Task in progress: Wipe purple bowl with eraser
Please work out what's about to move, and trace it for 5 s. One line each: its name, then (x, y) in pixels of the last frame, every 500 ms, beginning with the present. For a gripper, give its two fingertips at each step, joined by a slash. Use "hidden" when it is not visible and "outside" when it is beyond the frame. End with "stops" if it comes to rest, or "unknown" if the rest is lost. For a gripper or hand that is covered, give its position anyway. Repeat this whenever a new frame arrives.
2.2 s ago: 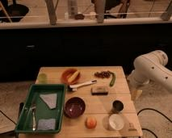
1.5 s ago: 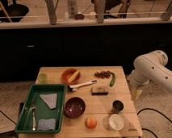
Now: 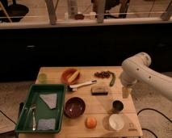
robot's right gripper: (125, 98)/(120, 80) (121, 97)/(116, 80) (118, 96)/(112, 80) (115, 96)/(110, 80) (113, 97)/(108, 81) (111, 97)/(106, 82) (110, 98)/(104, 83) (108, 98)/(102, 83) (107, 99)/(102, 84) stops

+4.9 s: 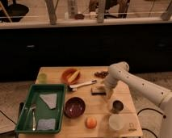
robot's right gripper: (107, 99)/(102, 85) (108, 100)/(102, 85) (109, 100)/(103, 86) (109, 100)/(103, 86) (109, 101)/(103, 86) (108, 100)/(102, 86) (106, 99)/(100, 85) (103, 97)/(99, 89) (100, 92)/(100, 92) (101, 92)/(100, 91) (103, 89)/(102, 88)

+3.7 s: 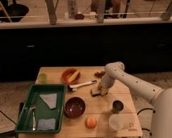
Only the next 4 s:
whiteboard eraser: (99, 91) (98, 91) (98, 91) (97, 91) (96, 91) (95, 91) (94, 91) (94, 91) (93, 91)
robot's right gripper: (101, 95)/(99, 90) (100, 92)/(100, 91) (102, 90)/(101, 89) (103, 88)/(103, 87) (103, 87)/(103, 86) (102, 86)/(101, 85) (100, 87)/(100, 86) (98, 88)/(97, 87) (95, 89)/(94, 89)

